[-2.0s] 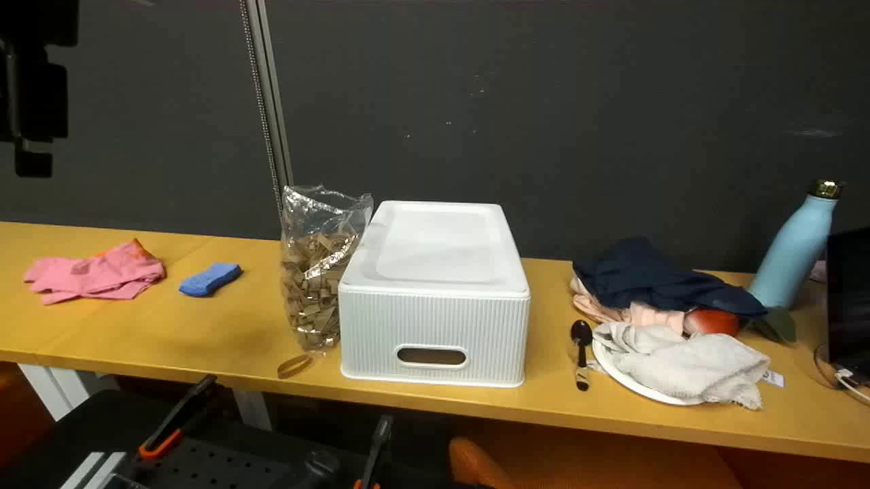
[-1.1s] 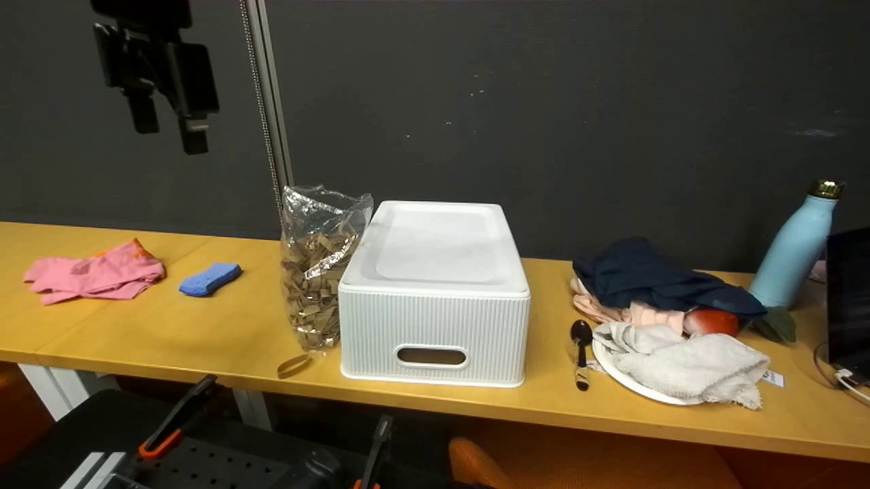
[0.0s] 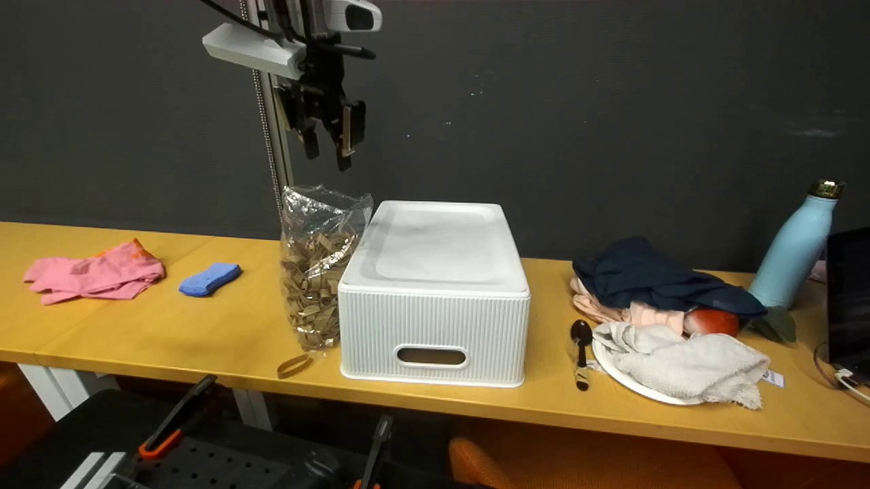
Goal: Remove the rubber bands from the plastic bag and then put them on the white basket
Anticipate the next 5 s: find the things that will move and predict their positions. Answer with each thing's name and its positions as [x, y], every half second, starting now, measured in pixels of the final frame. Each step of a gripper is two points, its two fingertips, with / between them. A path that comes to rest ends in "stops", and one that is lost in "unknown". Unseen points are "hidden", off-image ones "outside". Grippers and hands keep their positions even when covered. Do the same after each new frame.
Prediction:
gripper: [346, 168]/[315, 157] [333, 186]/[327, 184] [328, 208]/[328, 207] [323, 228]/[323, 228] [345, 250]/[339, 247] [364, 249]/[332, 233] [373, 231]/[328, 210] [348, 216]/[300, 192] [358, 217]/[309, 193] [355, 212]/[326, 199] [346, 220]/[345, 220]

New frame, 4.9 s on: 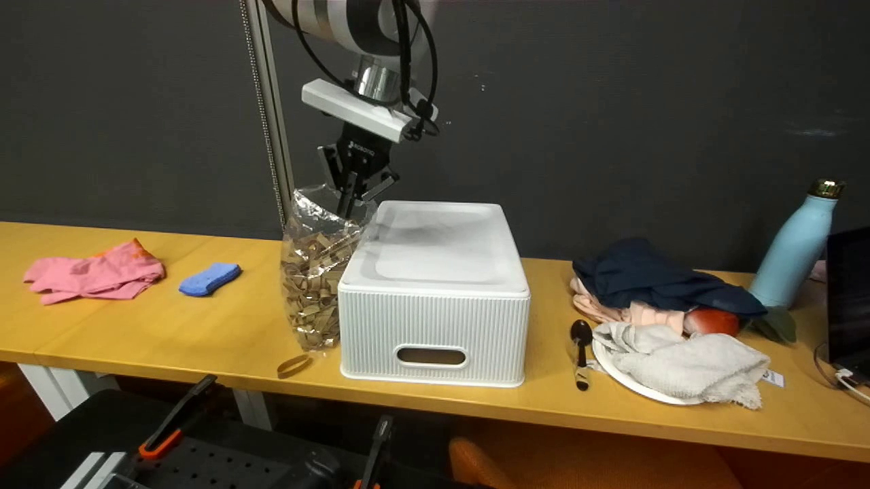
tan rubber band: [318, 250] [318, 250] [318, 250] [318, 250] [317, 252] [316, 255] [316, 256] [321, 252] [326, 245] [331, 238] [358, 216]
tan rubber band: [330, 251] [330, 251] [330, 251] [330, 251] [328, 254] [327, 258] [327, 259] [332, 255] [337, 249] [342, 242] [370, 221]
gripper: [350, 218]/[342, 215] [333, 226]/[332, 226] [326, 236]/[326, 236] [332, 250]/[319, 245] [343, 261]/[302, 246] [346, 263]/[297, 245] [343, 268]/[300, 252] [332, 272]/[316, 266] [328, 263]/[327, 262] [334, 235]/[333, 235] [344, 204]/[343, 204]

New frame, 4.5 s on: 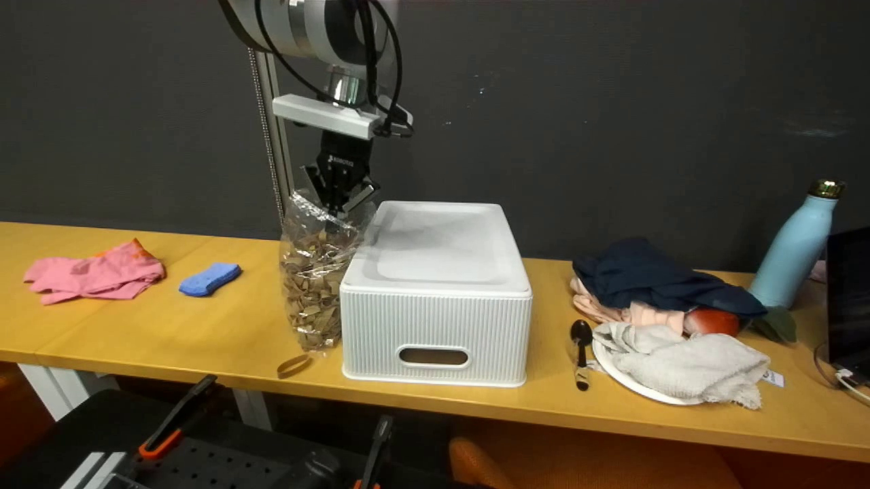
tan rubber band: [332, 238] [360, 215] [389, 192] [414, 181] [424, 215] [425, 242] [426, 251] stops
tan rubber band: [343, 242] [372, 220] [401, 198] [426, 188] [439, 221] [453, 247] [458, 255] stops
gripper: [334, 233]/[334, 233] [345, 202]/[344, 202] [368, 174]/[367, 173] [419, 177]/[418, 177] [424, 212]/[423, 212] [442, 211]/[413, 205] [417, 193]/[368, 184] [365, 195]/[333, 189] [343, 216]/[338, 216] [321, 213]/[321, 213] [325, 212]/[325, 212]

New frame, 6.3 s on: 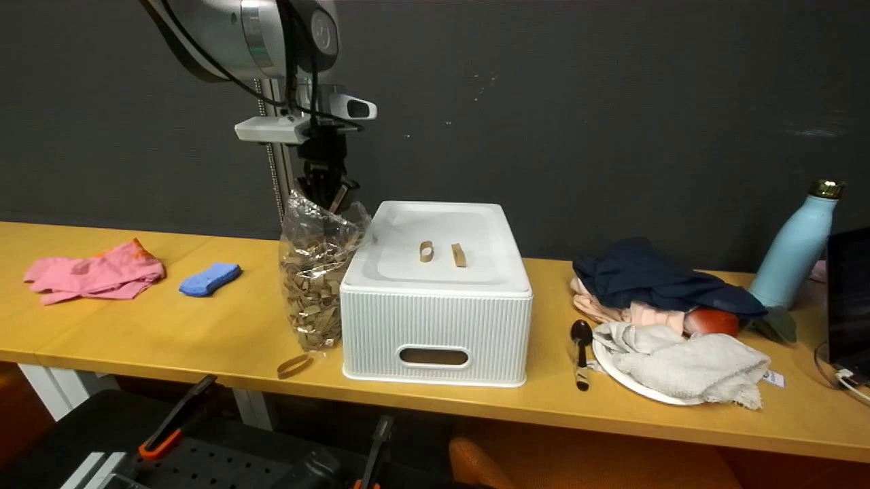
clear plastic bag of rubber bands: [321, 269] [322, 270] [322, 270] [322, 271] [323, 271] [323, 269] [328, 259] [335, 245] stops
tan rubber band: [313, 254] [313, 254] [313, 254] [313, 256] [316, 254] [319, 249] [323, 227] [325, 187] [324, 148] [358, 163] [396, 198]
tan rubber band: [333, 261] [333, 261] [333, 261] [333, 262] [334, 262] [337, 258] [341, 237] [345, 199] [345, 159] [381, 175] [422, 210]
gripper: [334, 235]/[333, 235] [339, 244]/[335, 243] [343, 250]/[320, 242] [348, 258]/[316, 246] [349, 263]/[320, 250] [342, 260]/[330, 254] [339, 239]/[338, 239] [336, 189]/[336, 189] [333, 159]/[332, 159] [367, 164]/[367, 163] [408, 201]/[407, 201]

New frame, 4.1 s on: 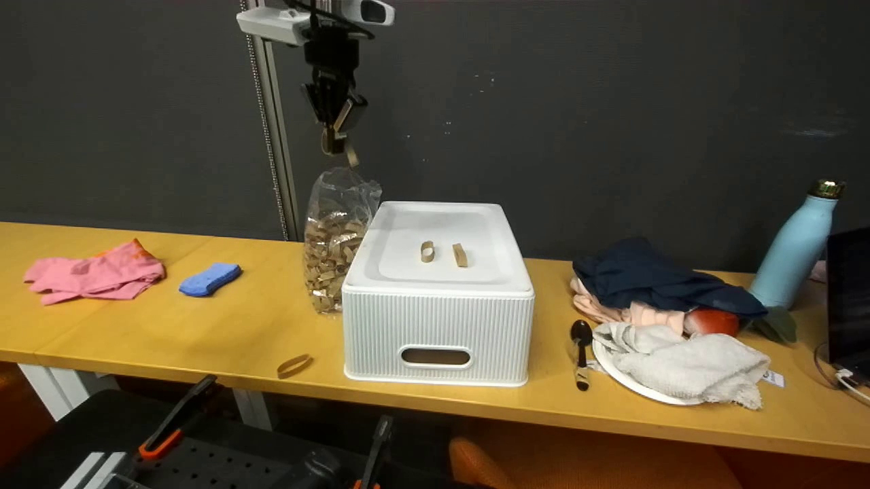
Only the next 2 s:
tan rubber band: [328, 141] [369, 171] [399, 216] [404, 252] [401, 253]
tan rubber band: [351, 153] [392, 182] [431, 229] [450, 269] [450, 269]
gripper: [338, 153]/[337, 152] [379, 177]/[379, 176] [414, 206]/[410, 204] [425, 210]/[404, 199] unknown

